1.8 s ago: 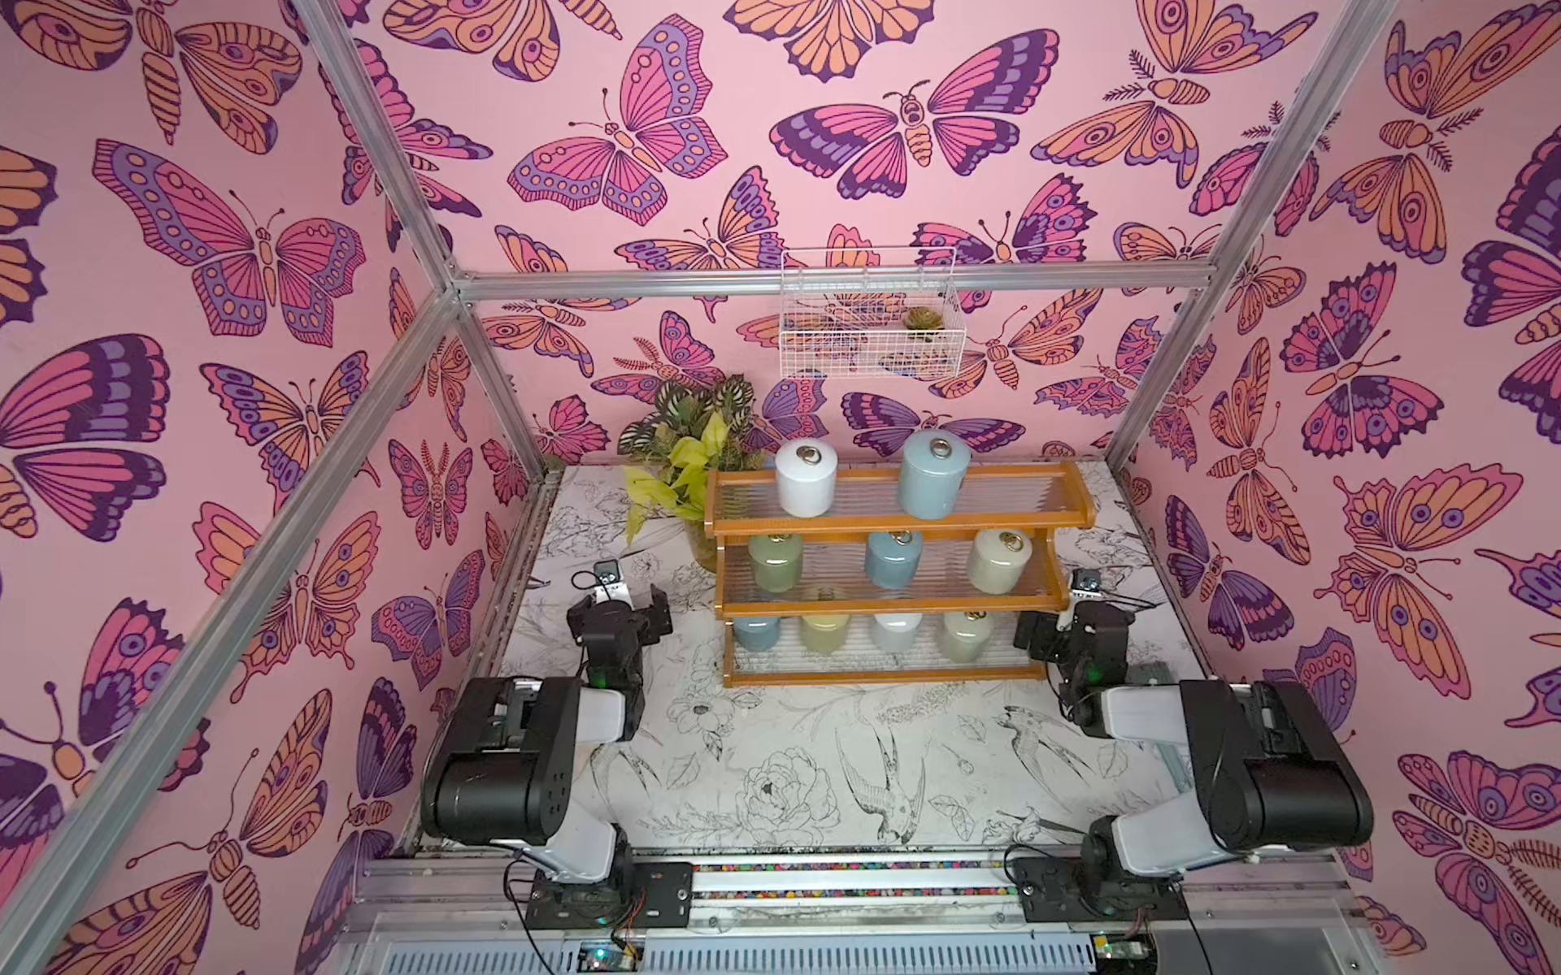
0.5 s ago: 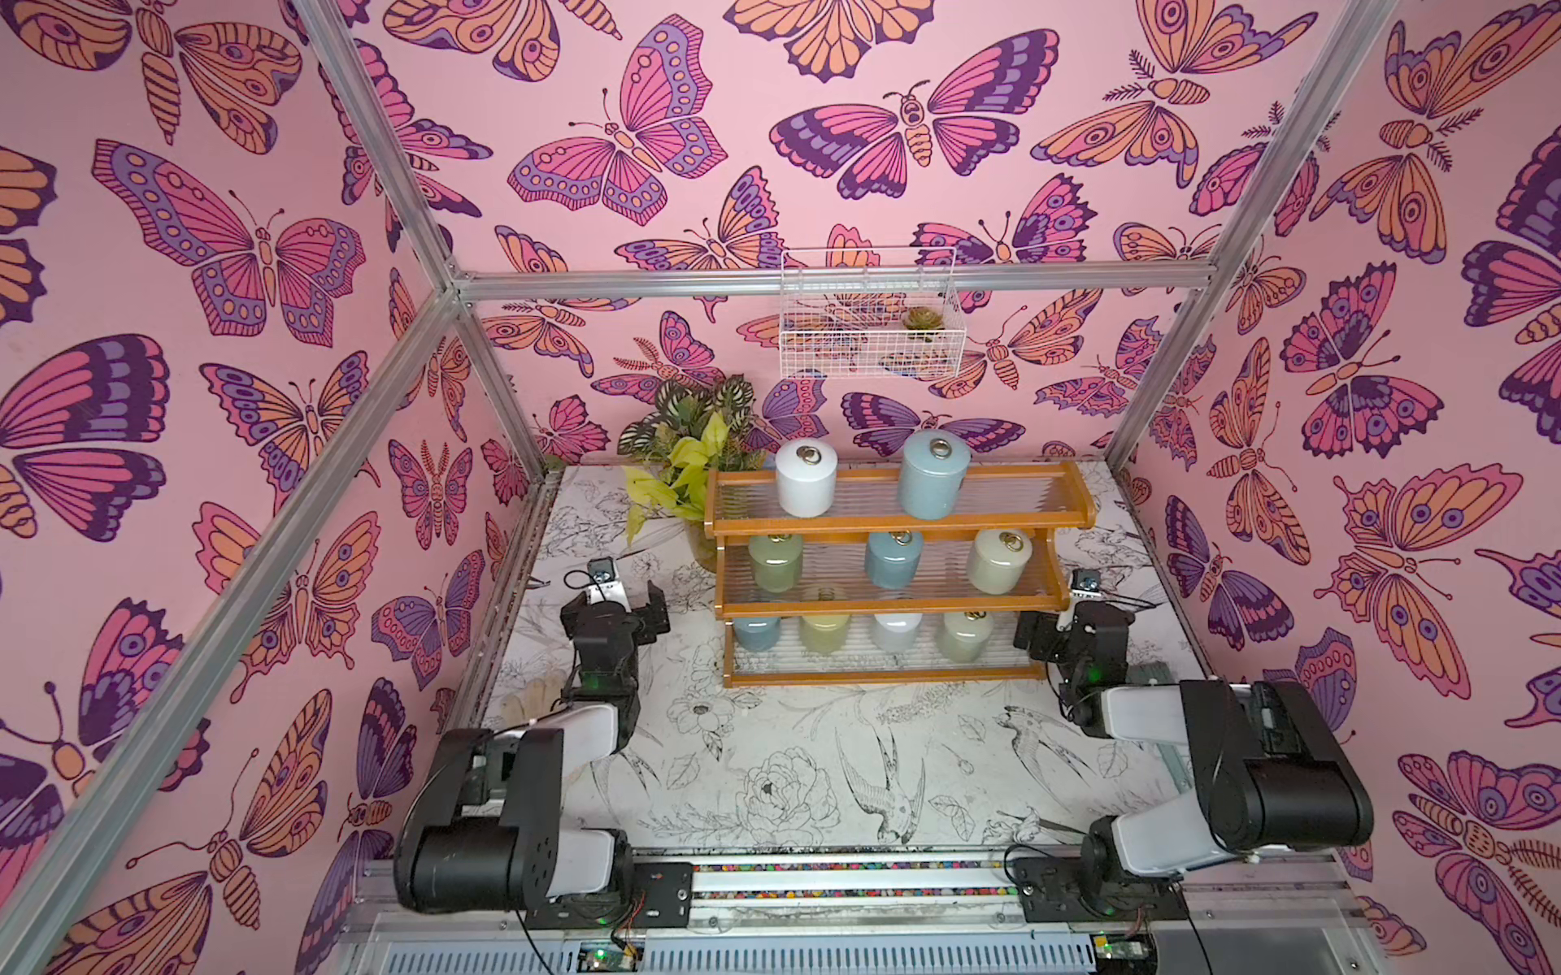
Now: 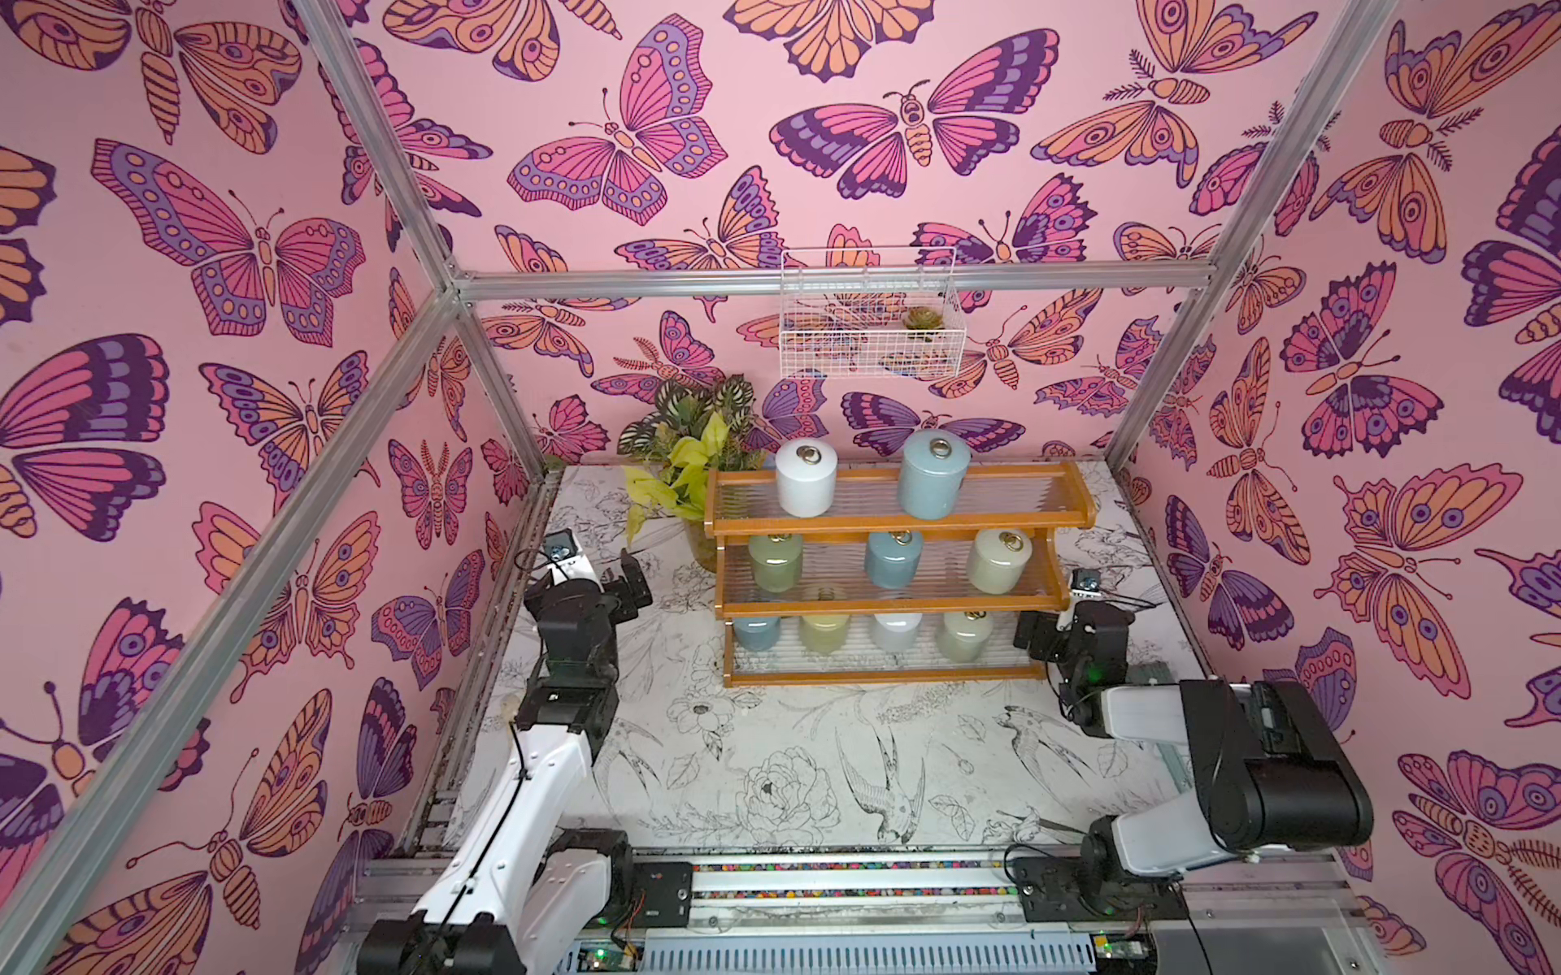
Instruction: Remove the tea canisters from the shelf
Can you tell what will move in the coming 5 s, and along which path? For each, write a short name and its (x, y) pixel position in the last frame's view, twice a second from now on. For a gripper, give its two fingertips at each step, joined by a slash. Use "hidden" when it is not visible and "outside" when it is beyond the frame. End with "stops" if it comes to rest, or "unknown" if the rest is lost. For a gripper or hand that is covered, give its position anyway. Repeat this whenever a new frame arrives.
robot's left gripper: (555, 572)/(624, 552) (564, 566)/(633, 547) (575, 553)/(642, 535) (593, 550)/(660, 536) (615, 551)/(686, 543) (643, 563)/(709, 565) (648, 567)/(713, 576) stops
robot's right gripper: (1022, 610)/(1081, 619) (1025, 610)/(1086, 616) (1017, 612)/(1078, 615) (953, 638)/(1009, 621) (929, 574)/(994, 538) (920, 486)/(997, 453) (908, 439)/(979, 413) (902, 454)/(966, 431) (889, 461)/(951, 439) stops

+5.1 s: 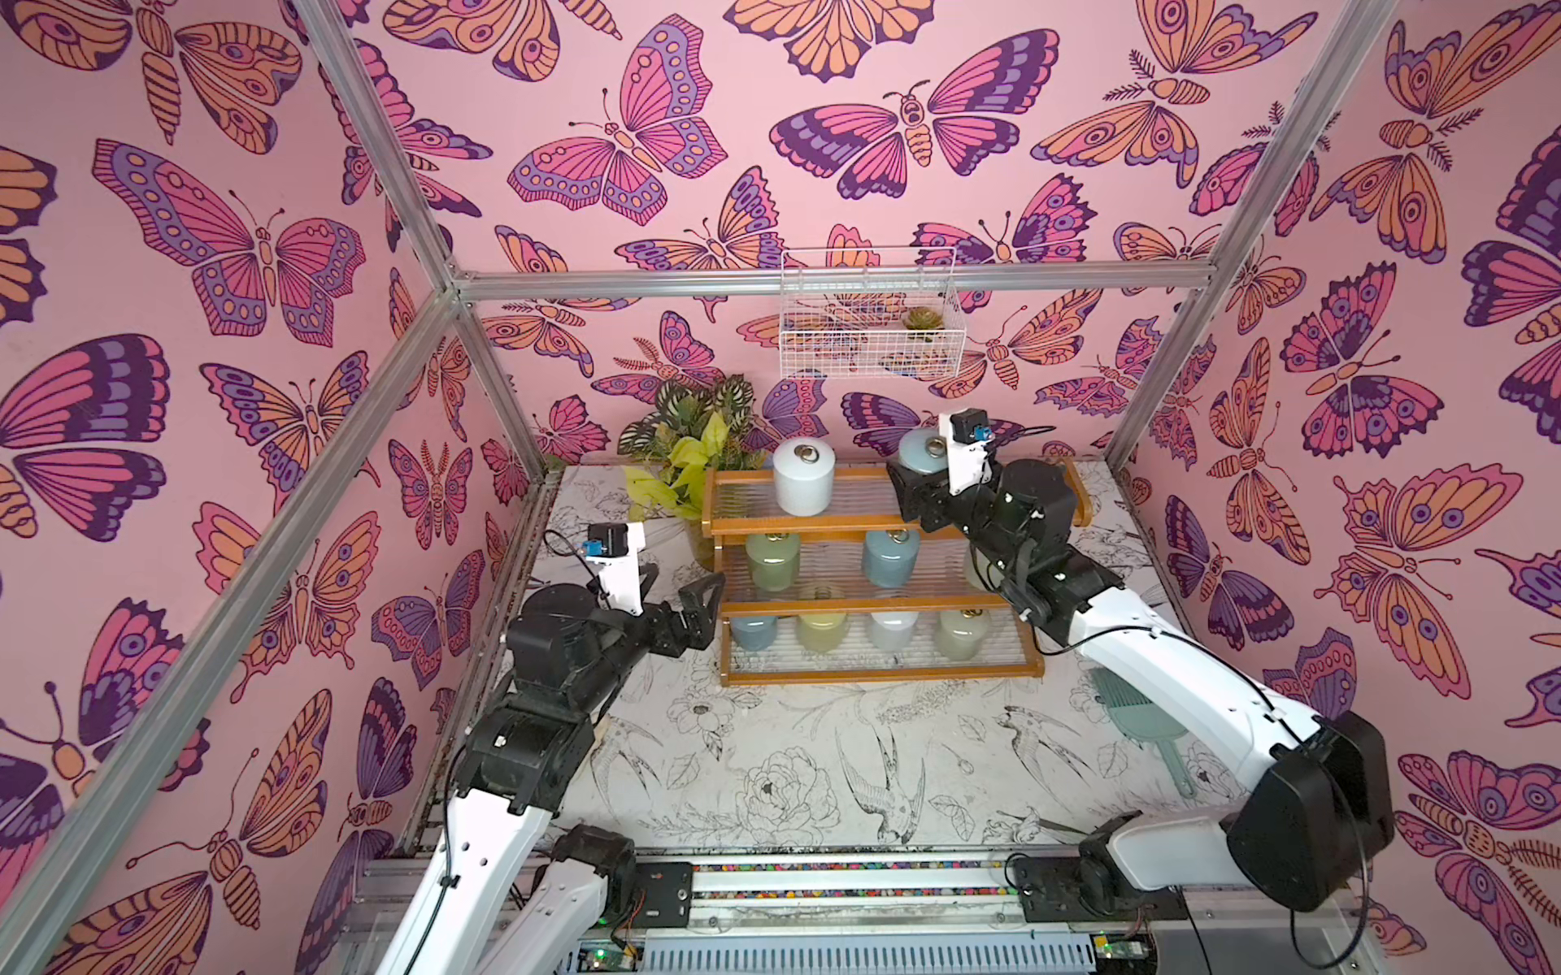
large blue tea canister: (922, 470) (917, 470) (915, 468) (871, 573) (827, 649) (787, 704) (759, 716) stops
robot's left gripper: (658, 568)/(722, 577) (656, 569)/(721, 577) (657, 569)/(722, 575) (646, 580)/(711, 584) (638, 599)/(704, 599) (642, 609)/(705, 606) (651, 614)/(713, 609) (660, 614)/(721, 610) (658, 612)/(719, 612) (655, 617)/(715, 624) (652, 629)/(713, 641)
robot's right gripper: (888, 463)/(939, 443) (881, 466)/(929, 443) (872, 473)/(915, 441) (830, 592)/(860, 540) (802, 687)/(826, 630) (753, 729)/(776, 676) (731, 739)/(756, 689) (723, 734)/(749, 685) (721, 712)/(757, 651) (780, 514)/(847, 447) (758, 468)/(814, 420)

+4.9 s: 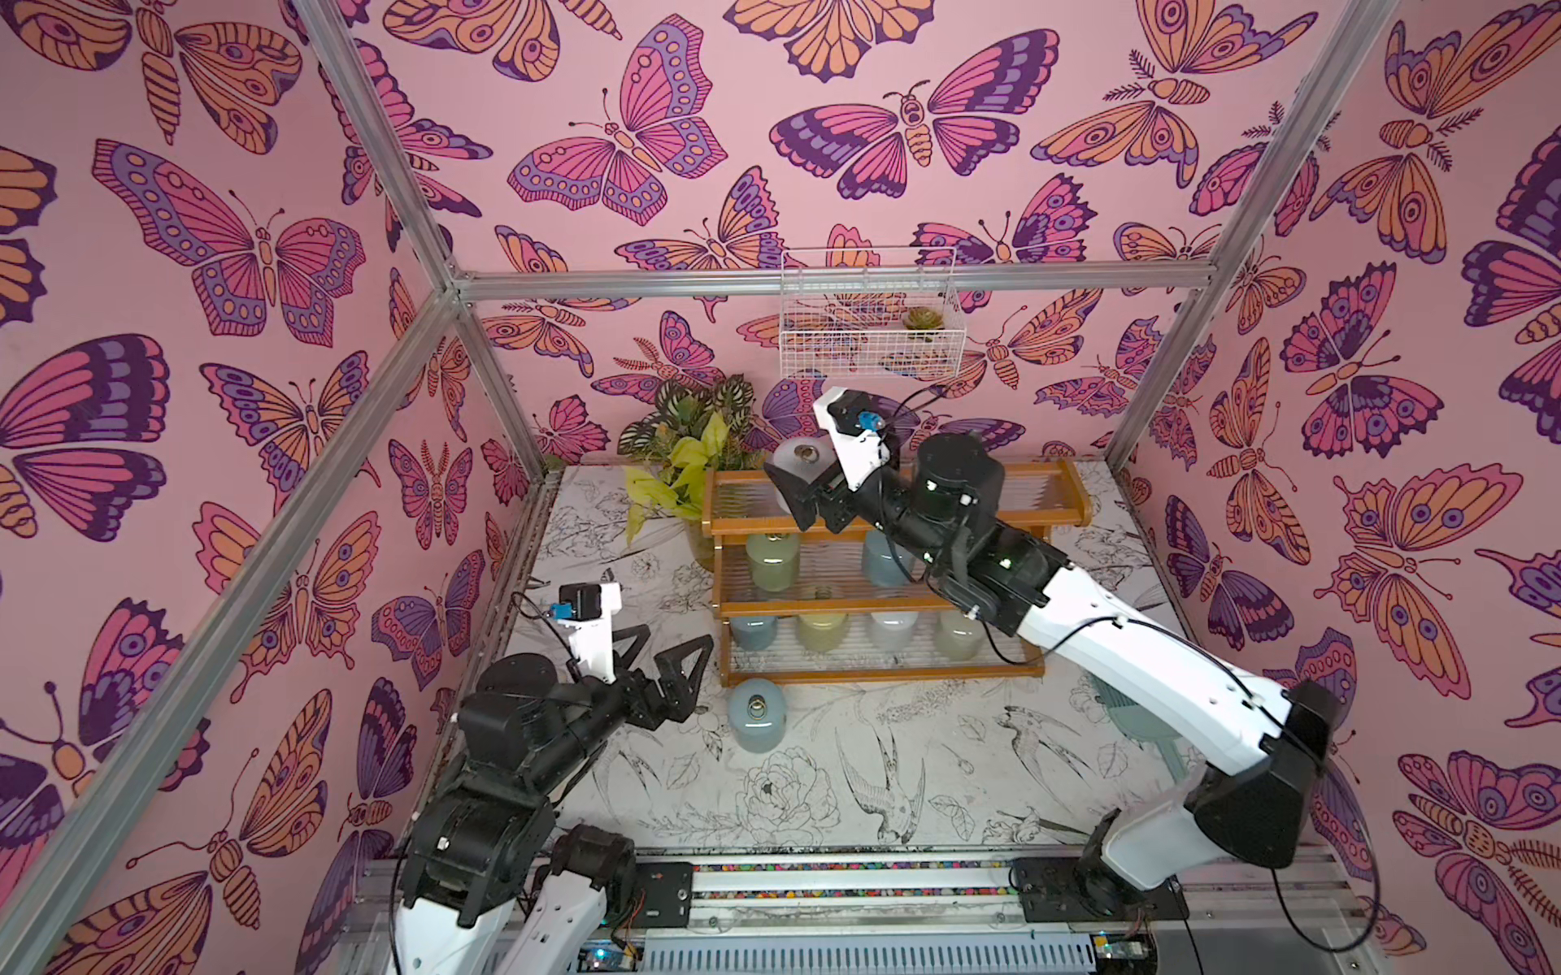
large blue tea canister: (756, 714) (756, 714) (756, 714) (756, 714) (756, 714) (756, 714) (756, 714) (755, 714) (746, 715) (714, 717) (709, 719)
large white tea canister: (803, 475) (800, 475) (798, 473) (814, 486) (830, 499) (819, 592) (826, 676) (830, 695) (809, 700) (778, 702) (776, 703)
robot's right gripper: (765, 466)/(824, 415) (752, 462)/(806, 422) (758, 471)/(801, 439) (766, 471)/(807, 440) (789, 491)/(827, 453) (768, 616)/(795, 561) (803, 705)/(828, 655) (797, 711)/(824, 668) (778, 711)/(806, 671) (740, 714)/(765, 672) (734, 725)/(765, 673)

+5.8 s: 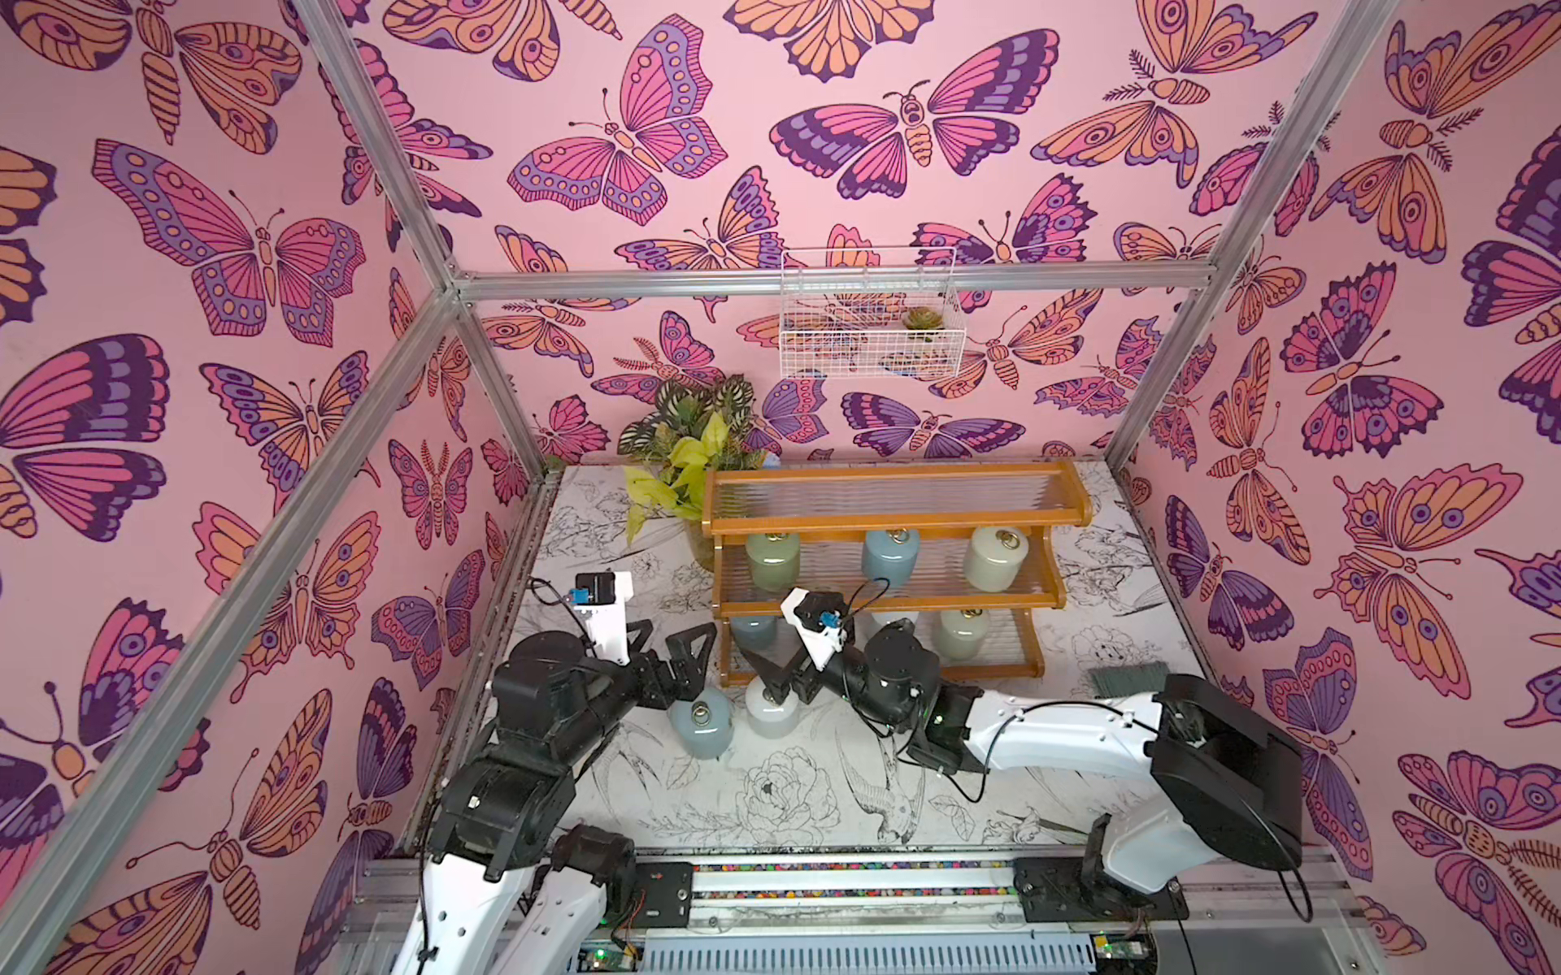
green tea canister: (773, 561) (773, 561) (768, 561) (763, 563) (768, 565) (772, 567) (783, 576) (816, 620) (831, 675) (829, 687) (827, 700)
robot's right gripper: (741, 649)/(786, 595) (733, 604)/(785, 559) (747, 576)/(800, 540) (731, 558)/(782, 524) (733, 552)/(774, 525) (730, 554)/(771, 526) (756, 576)/(795, 543) (788, 624)/(823, 584) (806, 690)/(836, 648) (800, 703)/(829, 665) (796, 707)/(829, 665)

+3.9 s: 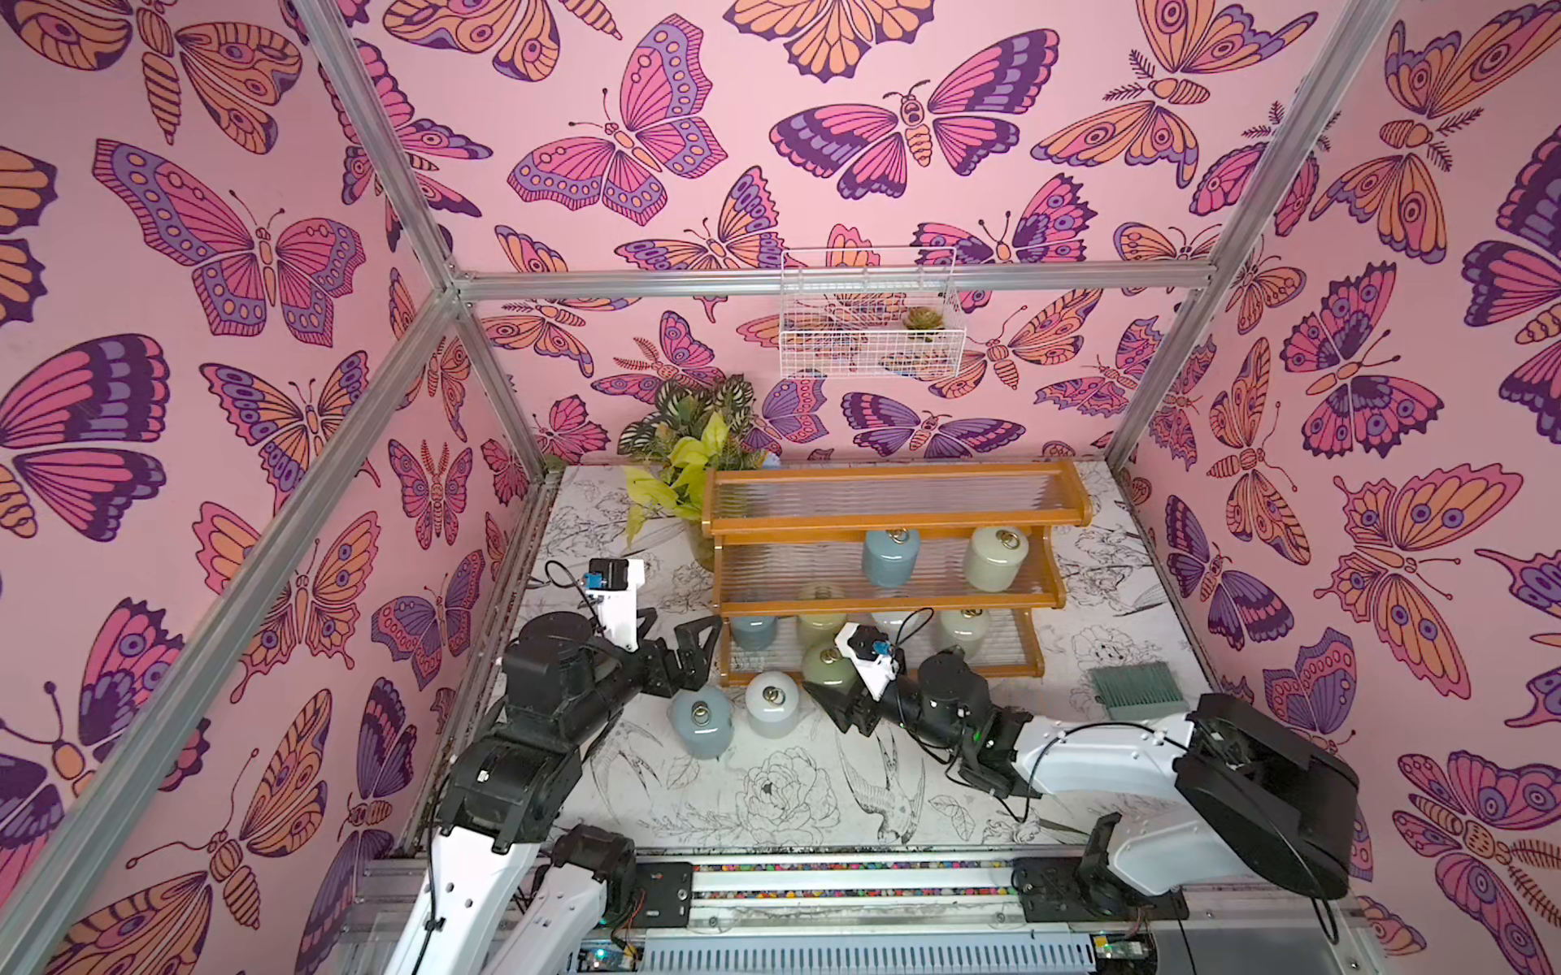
medium blue tea canister: (890, 556) (890, 556) (890, 556) (890, 556) (890, 556) (890, 556) (890, 556) (886, 556) (883, 557) (882, 568) (886, 616)
robot's left gripper: (656, 613)/(719, 619) (660, 613)/(723, 618) (662, 613)/(725, 619) (663, 612)/(725, 618) (664, 609)/(726, 616) (688, 605)/(745, 619) stops
robot's right gripper: (804, 684)/(834, 642) (802, 705)/(831, 666) (798, 705)/(828, 667) (798, 687)/(837, 638) (836, 598)/(895, 562) (881, 574)/(943, 553) (866, 568)/(925, 547) (855, 560)/(912, 540) (851, 546)/(903, 529) (852, 547)/(898, 530) (857, 569)/(900, 542)

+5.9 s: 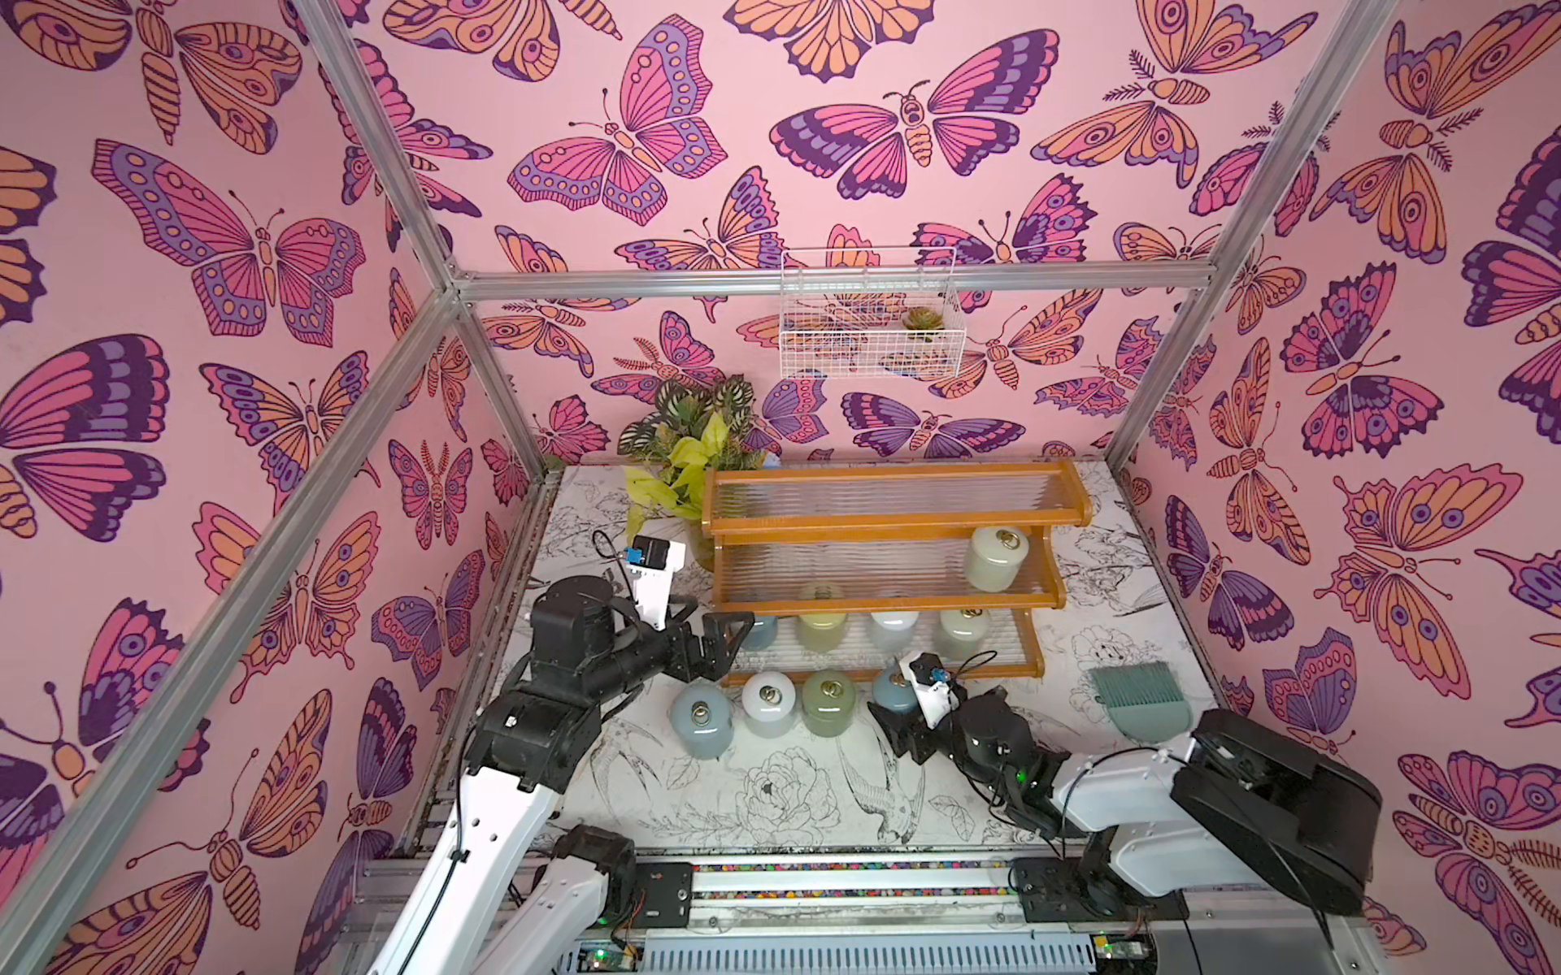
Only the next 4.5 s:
cream tea canister: (995, 558) (995, 558) (995, 558) (995, 558) (995, 558) (995, 558) (995, 558) (994, 558) (989, 559) (969, 578)
robot's right gripper: (869, 706)/(906, 675) (864, 704)/(900, 676) (860, 694)/(903, 661) (897, 647)/(953, 619) (975, 576)/(1047, 576) (980, 553)/(1049, 556) (965, 547)/(1031, 548) (966, 545)/(1020, 545) (962, 550)/(1015, 546) (936, 579)/(982, 561)

